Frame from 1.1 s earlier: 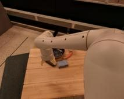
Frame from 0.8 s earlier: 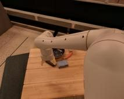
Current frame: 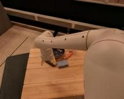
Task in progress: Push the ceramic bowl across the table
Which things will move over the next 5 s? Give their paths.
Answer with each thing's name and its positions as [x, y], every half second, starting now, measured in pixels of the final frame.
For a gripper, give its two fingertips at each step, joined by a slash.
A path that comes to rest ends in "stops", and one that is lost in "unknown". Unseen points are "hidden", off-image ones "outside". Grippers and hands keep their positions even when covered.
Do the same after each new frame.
robot's right gripper: [43, 65]/[55, 64] [43, 65]/[55, 64] [43, 65]/[55, 64] [45, 57]/[57, 56] [45, 58]/[57, 56] [51, 63]/[61, 62] [51, 61]/[61, 61] [51, 61]/[61, 60] [53, 63]/[63, 62] [53, 62]/[63, 61] [55, 60]/[64, 58]

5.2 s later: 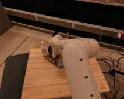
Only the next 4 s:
black ceramic bowl: [56, 50] [54, 48] [53, 47] [53, 47] [53, 48] [53, 47] [53, 46] [53, 46] [53, 45]
dark rectangular block: [52, 60] [52, 60] [53, 60] [53, 60] [51, 60] [49, 60] stops
robot's right gripper: [53, 58]/[61, 56] [50, 55]/[58, 51] [52, 49]/[60, 44] [54, 55]/[62, 51] [56, 59]/[65, 56] [53, 54]/[62, 51] [53, 54]/[61, 51] [55, 57]/[63, 55] [54, 52]/[61, 49]

